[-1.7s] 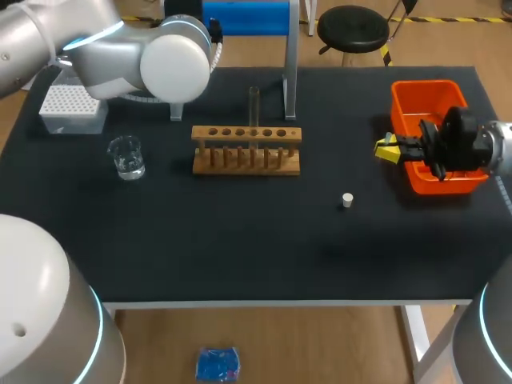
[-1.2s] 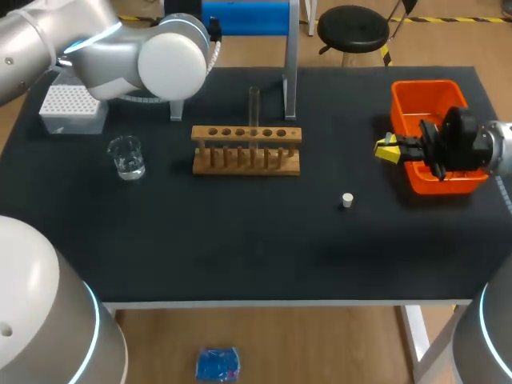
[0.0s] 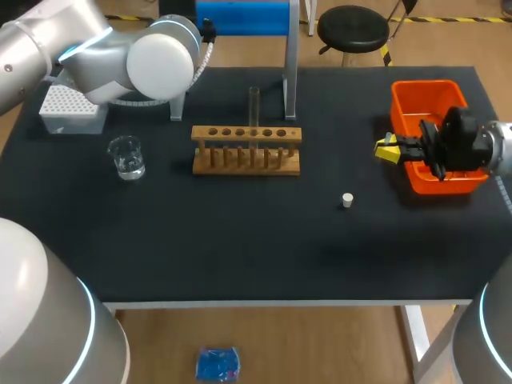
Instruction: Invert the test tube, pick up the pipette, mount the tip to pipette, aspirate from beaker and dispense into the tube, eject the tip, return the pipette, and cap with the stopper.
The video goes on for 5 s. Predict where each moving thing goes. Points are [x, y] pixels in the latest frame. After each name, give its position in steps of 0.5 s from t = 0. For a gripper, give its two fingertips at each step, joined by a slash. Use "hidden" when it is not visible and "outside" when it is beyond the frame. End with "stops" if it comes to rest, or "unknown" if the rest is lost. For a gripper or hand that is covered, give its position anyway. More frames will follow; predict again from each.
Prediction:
white and blue pipette: hidden hidden hidden hidden hidden hidden hidden [190, 23] [188, 31] [196, 23] [221, 24]
robot's left gripper: [169, 21]/[202, 22] [176, 21]/[196, 22] [176, 22]/[194, 22] [179, 23]/[190, 23] [178, 18]/[188, 18] [175, 2]/[186, 2] outside outside [193, 6]/[202, 13] [194, 3]/[202, 10] outside/[237, 2]

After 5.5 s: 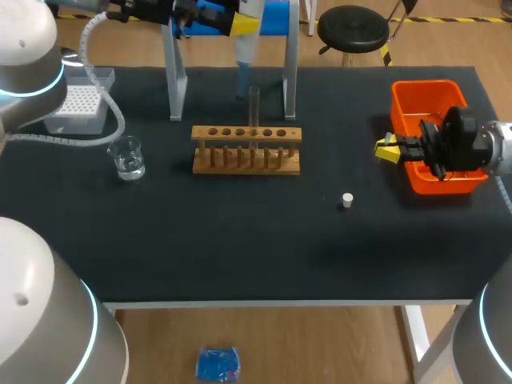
white and blue pipette: [247, 34] [258, 48] [261, 62] [263, 70] stops
translucent blue pipette tip: [385, 144] [385, 144] [385, 144] [385, 144] [378, 144] [367, 143] [355, 143] [322, 145] [296, 150] [277, 147] [267, 148]
robot's left gripper: [260, 11]/[259, 22] [270, 24]/[268, 34] [271, 44]/[270, 52] [273, 50]/[272, 59] stops
robot's right gripper: [374, 150]/[373, 148] [374, 150]/[373, 148] [374, 150]/[373, 148] [374, 150]/[373, 148] [374, 150]/[373, 148] [374, 150]/[373, 148] [354, 151]/[354, 149] [311, 151]/[310, 148] [287, 155]/[287, 152] [266, 150]/[266, 147] [256, 150]/[256, 147]

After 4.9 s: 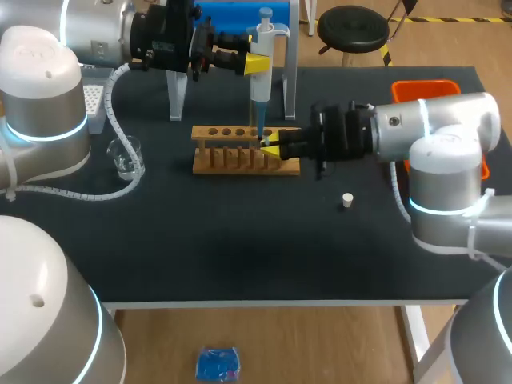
robot's right gripper: [258, 149]/[258, 147] [251, 149]/[251, 146] [251, 148]/[251, 145] [251, 149]/[251, 147] [250, 150]/[250, 147] [250, 151]/[250, 149] [250, 147]/[250, 145] [248, 144]/[248, 142] [250, 140]/[250, 137] [250, 137]/[250, 125] [261, 156]/[261, 121]

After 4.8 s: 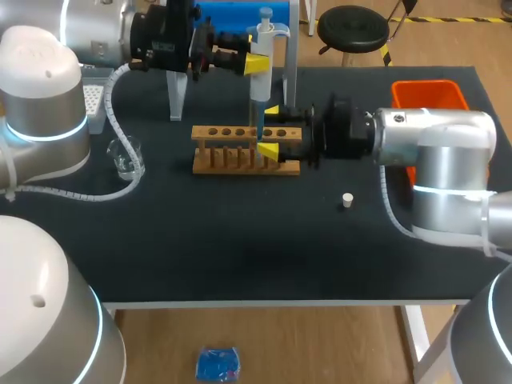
white and blue pipette: [262, 72] [262, 72] [262, 72] [262, 72] [251, 68] [178, 70] [130, 71] [108, 71] stops
translucent blue pipette tip: [259, 148] [259, 149] [259, 149] [259, 149] [250, 143] [187, 142] [145, 139] [125, 137] stops
robot's left gripper: [271, 50]/[271, 59] [271, 50]/[271, 59] [271, 50]/[271, 59] [271, 50]/[271, 59] [258, 46]/[258, 55] [187, 46]/[186, 55] [123, 50]/[120, 60] [112, 52]/[109, 61] [111, 51]/[108, 60] stops
robot's right gripper: [255, 145]/[255, 118] [275, 167]/[274, 132] [282, 172]/[280, 139] stops

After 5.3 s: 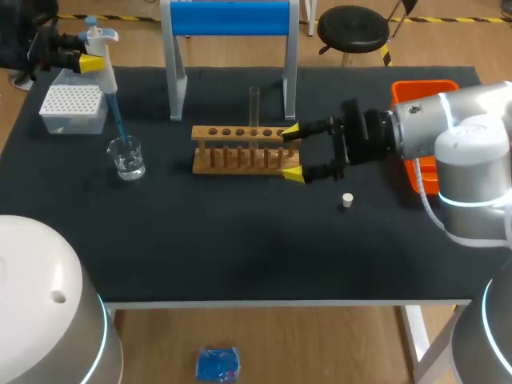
white and blue pipette: [105, 70] [105, 70] [105, 70] [105, 70] [105, 70] [105, 70] [104, 75] [103, 80] [106, 82] [110, 83] [112, 90]
translucent blue pipette tip: [123, 135] [123, 135] [123, 135] [123, 135] [123, 135] [123, 135] [124, 139] [124, 144] [125, 144] [126, 145] [130, 148]
robot's left gripper: [107, 51]/[105, 60] [108, 51]/[105, 60] [108, 51]/[105, 60] [107, 51]/[105, 59] [107, 50]/[105, 59] [107, 50]/[105, 59] [107, 51]/[105, 59] [106, 60]/[103, 68] [110, 63]/[108, 71] [114, 65]/[111, 73] [116, 72]/[114, 80]
robot's right gripper: [281, 173]/[279, 140] [244, 182]/[249, 148] [202, 190]/[212, 158] [178, 192]/[190, 160] [161, 193]/[174, 161] stops

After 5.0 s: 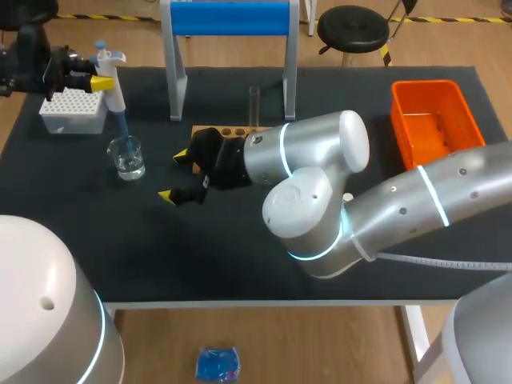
robot's right gripper: [159, 195]/[172, 163] [159, 195]/[172, 163] [159, 195]/[172, 163] [159, 195]/[172, 163] [159, 195]/[172, 163] [159, 195]/[172, 163] [159, 193]/[173, 161] [153, 180]/[169, 144] [151, 146]/[166, 106] [145, 116]/[158, 77] [131, 89]/[137, 61]

